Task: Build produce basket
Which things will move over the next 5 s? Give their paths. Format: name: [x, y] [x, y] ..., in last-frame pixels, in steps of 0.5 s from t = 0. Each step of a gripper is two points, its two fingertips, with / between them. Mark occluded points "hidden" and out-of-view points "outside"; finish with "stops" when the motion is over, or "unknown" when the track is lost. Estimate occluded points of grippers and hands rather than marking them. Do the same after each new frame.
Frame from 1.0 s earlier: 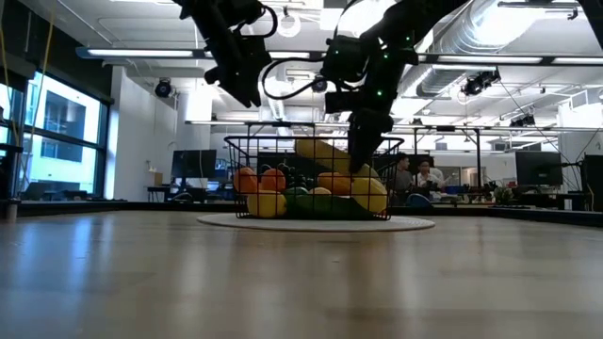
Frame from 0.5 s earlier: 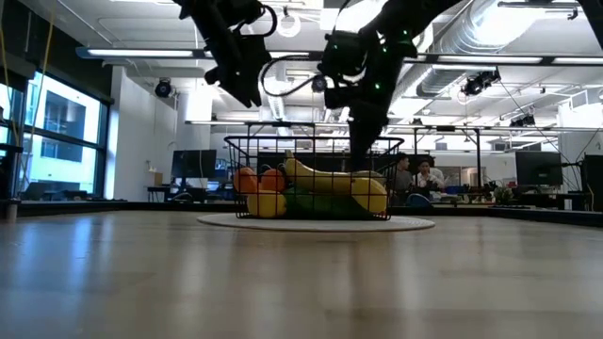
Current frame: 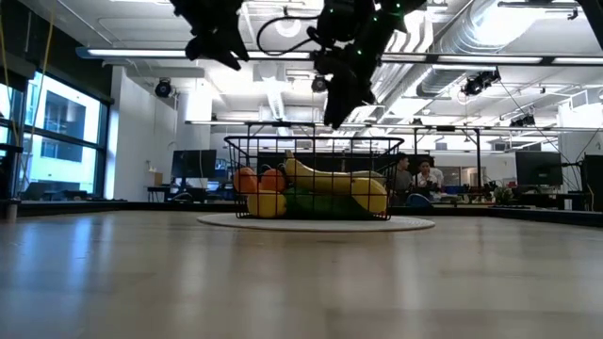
robot's left gripper: [239, 69]/[247, 63] [231, 65]/[236, 53] [196, 68]/[194, 54] [170, 89]/[164, 76] [170, 100]/[163, 87] stops
robot's right gripper: [327, 126]/[334, 129] [295, 72]/[305, 81] [283, 38]/[295, 50] [294, 13]/[307, 27] outside [446, 5]/[452, 20] [464, 74]/[466, 87] [467, 93]/[466, 108] [467, 98]/[465, 113] stops

